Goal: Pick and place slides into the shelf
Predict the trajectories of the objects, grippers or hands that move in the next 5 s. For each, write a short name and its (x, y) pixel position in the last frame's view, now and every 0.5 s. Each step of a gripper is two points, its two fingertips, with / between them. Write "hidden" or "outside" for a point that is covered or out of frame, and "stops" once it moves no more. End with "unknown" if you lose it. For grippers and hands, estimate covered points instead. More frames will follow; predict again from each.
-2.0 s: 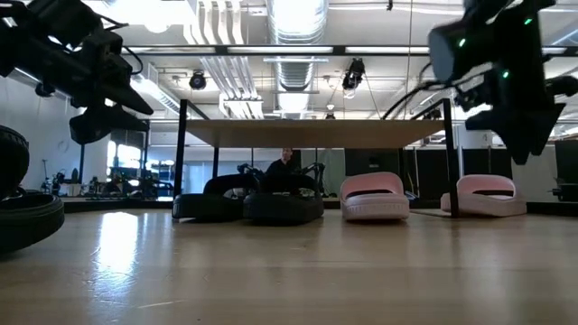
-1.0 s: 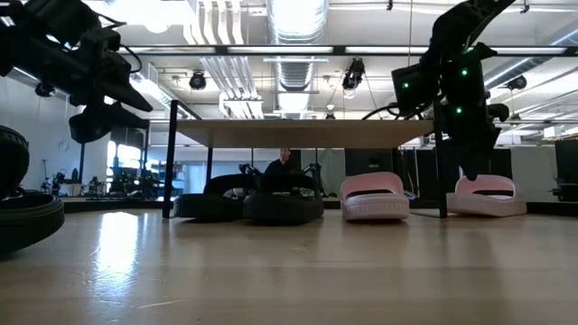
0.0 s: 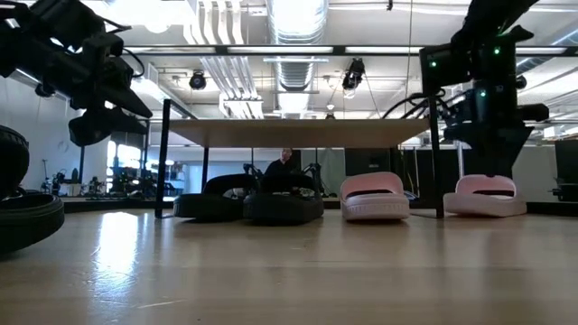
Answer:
pink slide: (485, 198) (485, 198) (480, 190) (468, 137) (428, 48) (456, 38) (493, 102) (495, 190) (441, 184) (442, 178) (430, 182)
pink slide: (374, 198) (374, 198) (374, 198) (374, 198) (374, 198) (374, 198) (374, 198) (374, 198) (351, 198) (346, 198) (338, 198)
robot's right gripper: (490, 178)/(504, 172) (509, 194)/(523, 186) (506, 195)/(514, 192) (476, 145)/(476, 145) (426, 34)/(426, 34) (442, 39)/(442, 39) outside (539, 182)/(539, 182) (459, 175)/(459, 175) (454, 174)/(454, 174) (410, 164)/(411, 164)

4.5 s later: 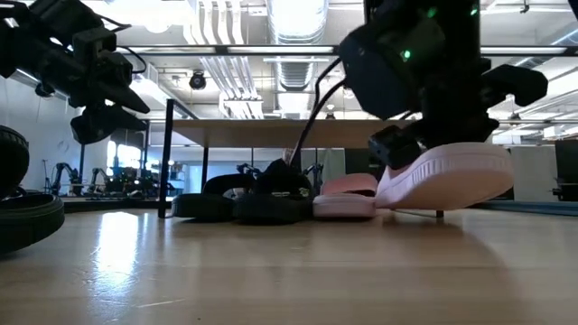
pink slide: (442, 178) (430, 182) (419, 185) (411, 190) (410, 196) (410, 199) (395, 198) (386, 197) stops
pink slide: (346, 198) (338, 198) (331, 198) stops
robot's left gripper: (144, 128)/(147, 115) (144, 128)/(147, 115) (145, 128)/(147, 115) (145, 129)/(147, 116) (145, 129)/(147, 116) (145, 128)/(147, 116) (145, 126)/(147, 113) (145, 126)/(147, 113) (144, 124)/(146, 111) (134, 117)/(133, 102) (118, 112)/(116, 95)
robot's right gripper: (454, 174)/(454, 174) (410, 164)/(411, 164) (426, 167)/(426, 166) (415, 191)/(423, 185) (432, 156)/(445, 148) (486, 199)/(487, 199) (442, 210)/(442, 210) (421, 204)/(421, 204) (352, 171)/(352, 171) (252, 222)/(252, 222) (240, 189)/(240, 189)

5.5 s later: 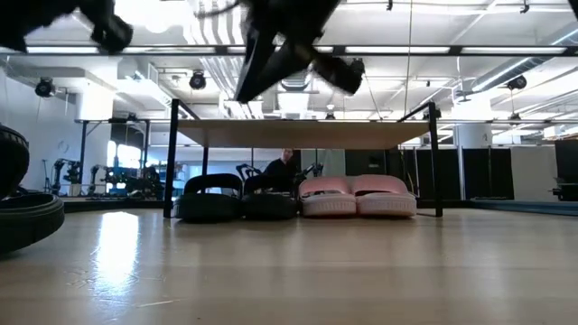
robot's left gripper: outside (138, 61)/(130, 49) (168, 125)/(168, 125) (201, 198)/(201, 198) (195, 207)/(195, 207) (217, 181)/(217, 181) (268, 194)/(268, 194) (279, 193)/(279, 193) (258, 94)/(258, 94) outside outside
robot's right gripper: (236, 106)/(236, 106) (326, 65)/(326, 65) (379, 77)/(379, 77) (437, 72)/(437, 72) (437, 74)/(437, 74) (440, 77)/(440, 77) (454, 87)/(454, 87) (459, 89)/(459, 89) (489, 171)/(489, 171) (353, 142)/(353, 142) (334, 116)/(355, 135)

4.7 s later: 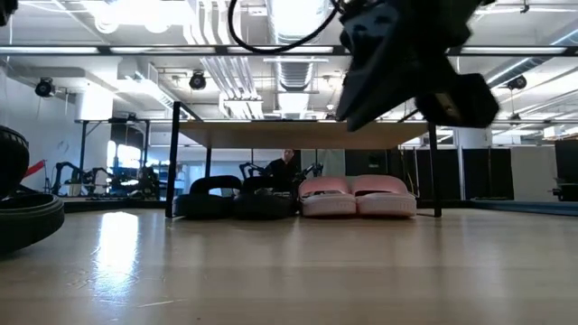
black slide: (7, 162) (7, 162) (23, 170) (145, 58) (244, 61) (262, 101) (263, 104) (271, 104) (276, 108) (278, 112) (274, 110)
wooden shelf with black frame: (304, 144) (304, 144) (304, 144) (304, 144) (304, 144) (295, 144) stops
robot's left gripper: outside outside outside (133, 2)/(133, 2) (256, 57)/(256, 57) (271, 114)/(271, 114) (266, 104)/(266, 104) (280, 106)/(283, 109) (265, 104)/(270, 109) (270, 101)/(273, 107) (268, 106)/(268, 106)
robot's right gripper: (346, 126)/(349, 130) (335, 115)/(367, 140) (357, 126)/(399, 154) (420, 81)/(455, 98) (464, 70)/(502, 80) (472, 57)/(507, 66) (474, 63)/(509, 71) (481, 68)/(516, 75) (482, 71)/(518, 77) stops

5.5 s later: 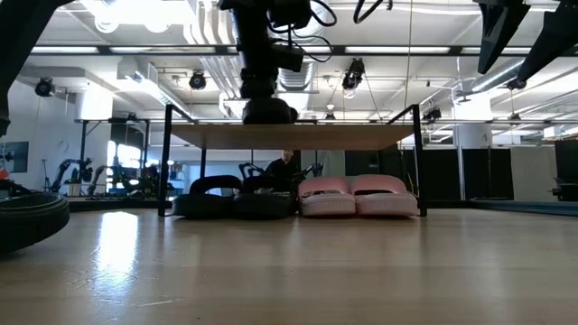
black slide: (25, 220) (25, 220) (25, 220) (25, 220) (25, 221) (25, 223) (25, 224) (28, 182) (179, 58) (292, 25) (325, 73)
robot's left gripper: (265, 109)/(265, 110) (265, 104)/(265, 109) (257, 87)/(256, 88) (162, 12)/(146, 1) outside outside outside outside outside (265, 10)/(265, 10) (315, 59)/(315, 59)
robot's right gripper: (484, 75)/(519, 81) (485, 76)/(520, 82) (491, 79)/(527, 84) (485, 76)/(518, 84) (468, 75)/(496, 88) (470, 75)/(497, 87) (473, 76)/(499, 88) (482, 78)/(508, 89) (440, 18)/(465, 38) outside outside

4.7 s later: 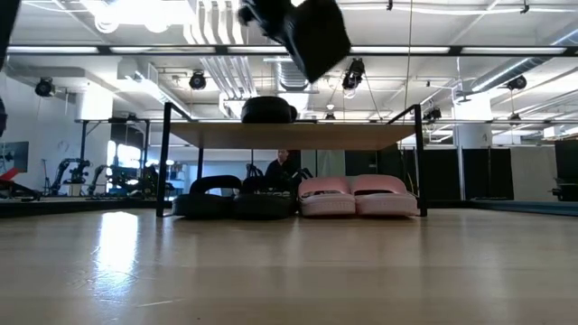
black slide: (317, 40) (331, 96) (324, 107) stops
robot's left gripper: (293, 40)/(293, 40) (313, 80)/(313, 80) (309, 104)/(310, 106) (309, 97)/(314, 104) (291, 60)/(297, 65) (222, 46)/(226, 45) (215, 86)/(215, 86) (222, 104)/(222, 104) (224, 111)/(224, 111) (221, 108)/(222, 108) outside
robot's right gripper: outside outside outside outside outside/(444, 5) (404, 32)/(426, 44) (385, 78)/(387, 79) (366, 118)/(367, 118) (342, 127)/(342, 127) (350, 119)/(350, 119) (353, 38)/(354, 38)

